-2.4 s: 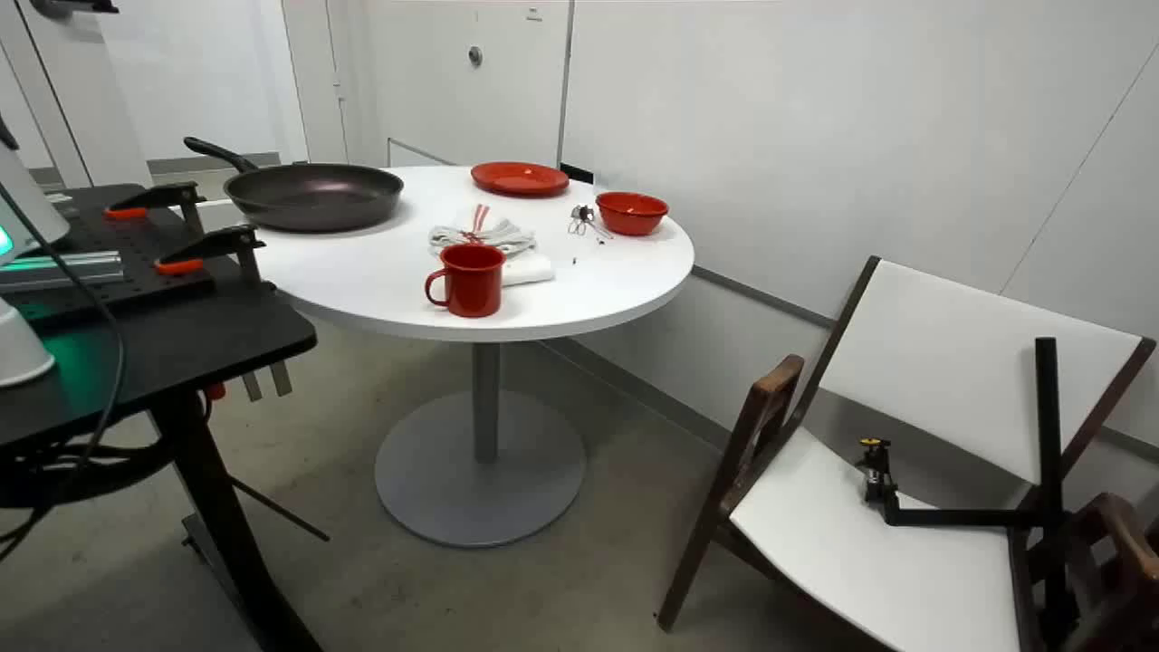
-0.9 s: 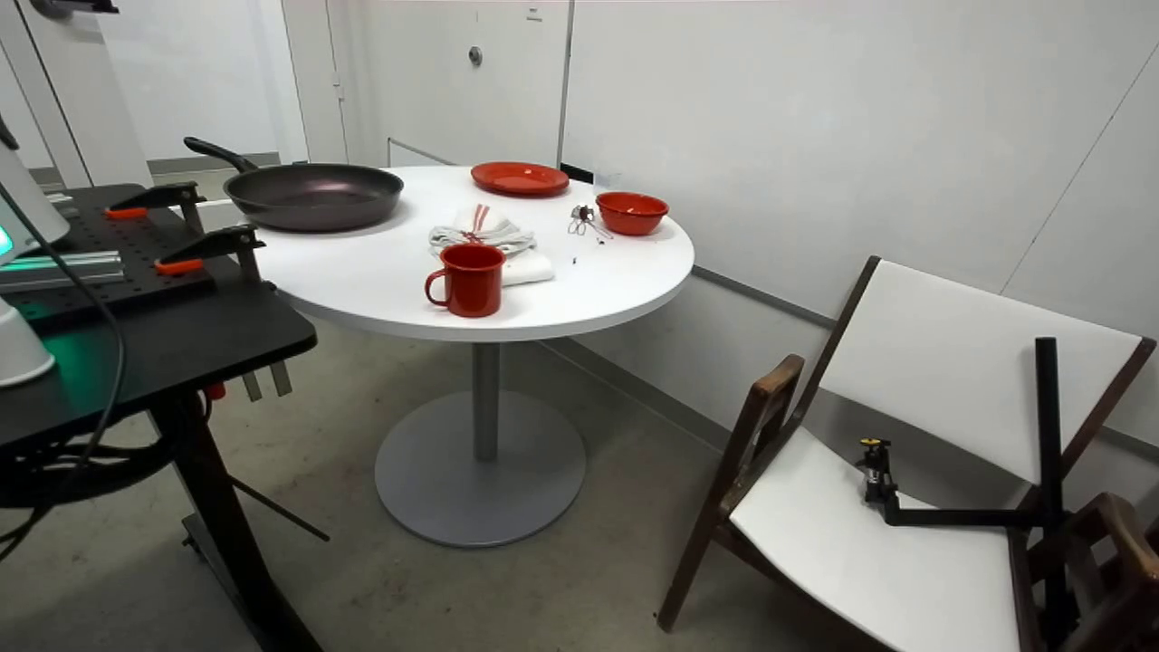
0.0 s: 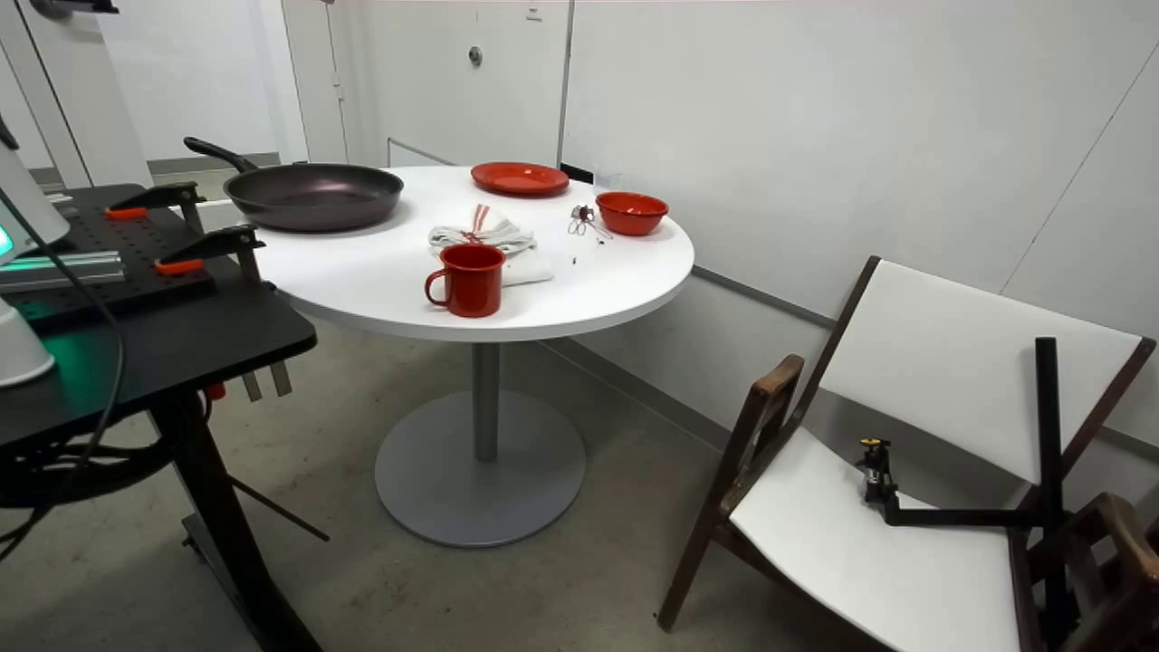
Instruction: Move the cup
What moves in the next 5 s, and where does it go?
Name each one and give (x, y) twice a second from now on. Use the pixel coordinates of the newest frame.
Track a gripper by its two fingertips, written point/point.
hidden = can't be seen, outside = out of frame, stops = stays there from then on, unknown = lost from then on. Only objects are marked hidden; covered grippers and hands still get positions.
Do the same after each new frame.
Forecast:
gripper: (325, 3)/outside (379, 79)/(351, 60) (422, 144)/(400, 124) (430, 155)/(409, 135) (432, 162)/(411, 142) (431, 194)/(413, 172) (415, 233)/(401, 208) (419, 269)/(408, 241) (440, 282)/(427, 254) (441, 290)/(429, 261) (437, 292)/(429, 272)

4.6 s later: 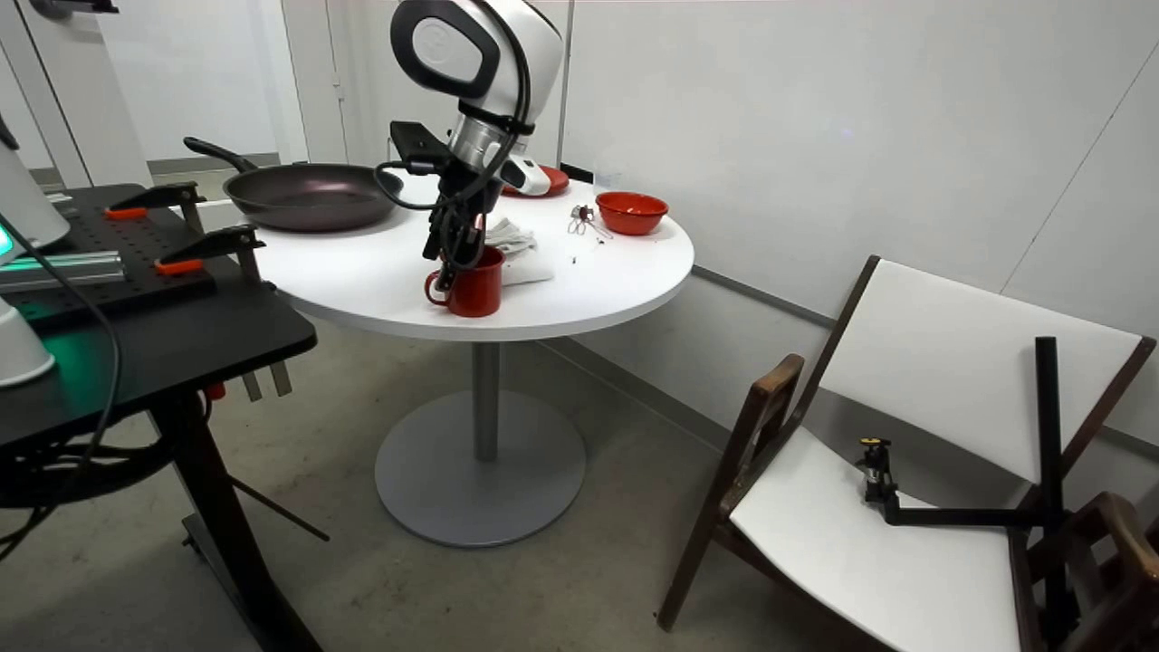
red mug: (469, 281) (477, 281) (482, 279) (494, 276) (507, 249) (517, 211) (523, 166) (534, 136) (553, 137) (569, 139) (572, 144)
gripper: (441, 290)/(429, 261) (435, 291)/(429, 275) (434, 286)/(432, 281) (444, 285)/(442, 280) (457, 263)/(455, 258) (466, 227)/(463, 224) (466, 172)/(463, 169) (489, 130)/(485, 128) (513, 129)/(508, 127) (534, 141)/(530, 139) (537, 142)/(532, 141)

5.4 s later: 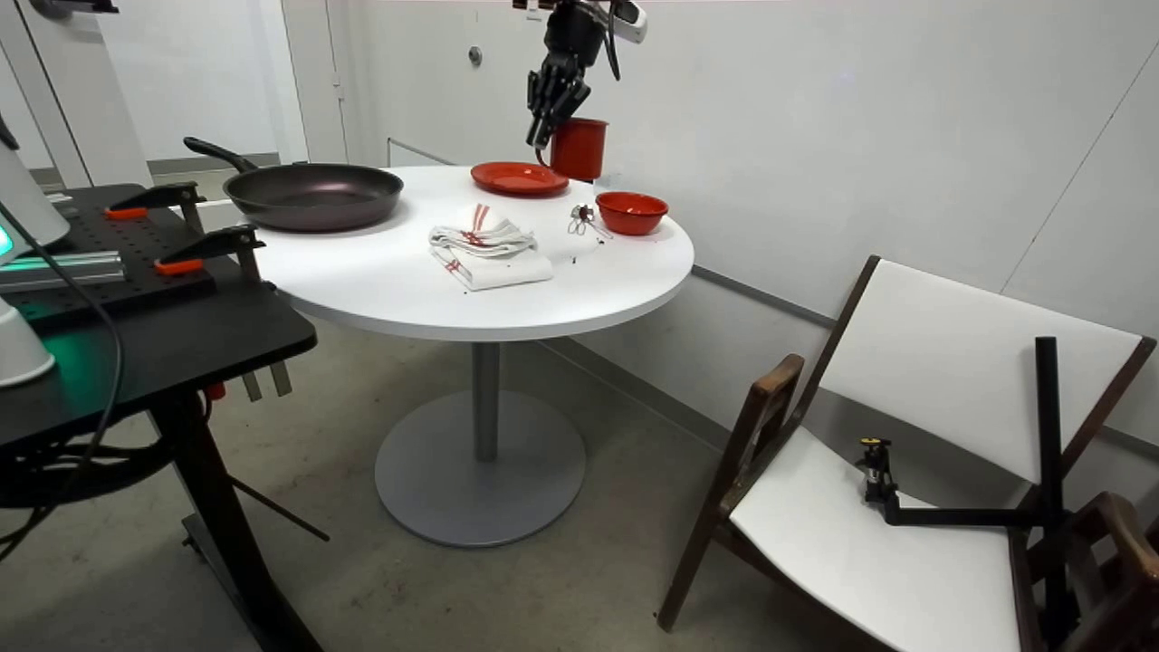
red mug: (574, 149) (586, 171) (601, 189) (608, 208) (607, 226) (605, 237) (598, 245) stops
gripper: (537, 150)/(532, 148) (552, 174)/(547, 172) (569, 194)/(564, 192) (575, 213)/(571, 211) (575, 230)/(570, 228) (573, 241)/(568, 239) (567, 246)/(562, 244) (563, 250)/(558, 247) (570, 250)/(557, 241) (581, 248)/(553, 231) (588, 238)/(560, 221)

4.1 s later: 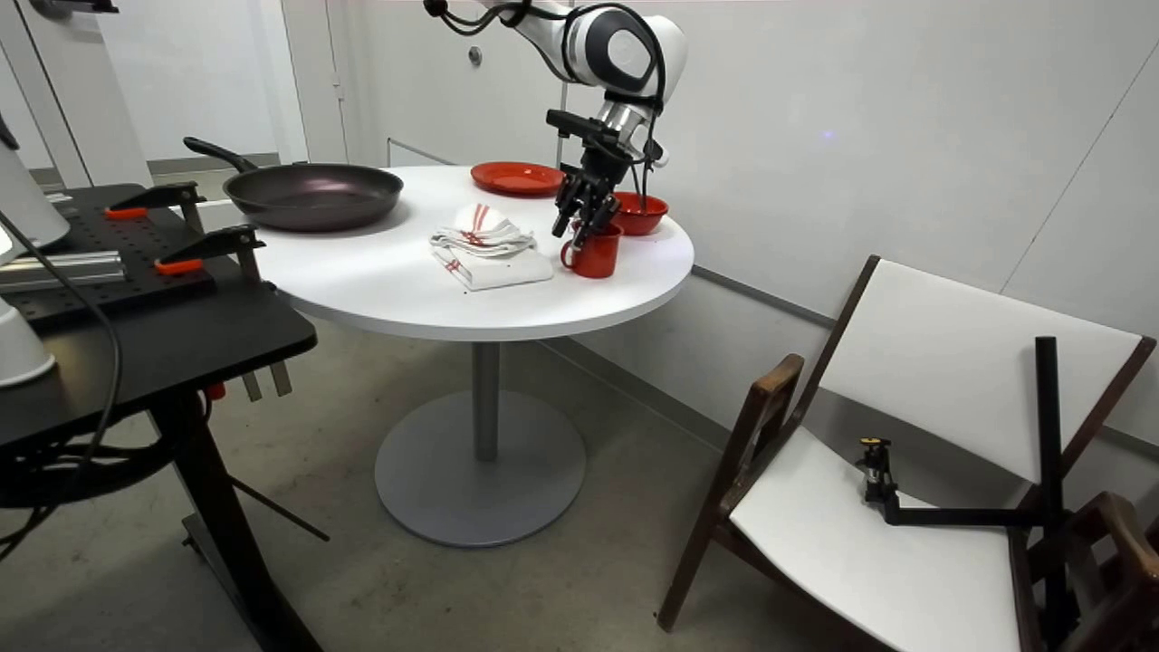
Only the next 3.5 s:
gripper: (573, 250)/(556, 239) (581, 248)/(553, 230) (594, 230)/(565, 213) (600, 201)/(569, 186) (589, 197)/(558, 182) (578, 195)/(548, 180) (553, 193)/(528, 175) (498, 201)/(483, 178)

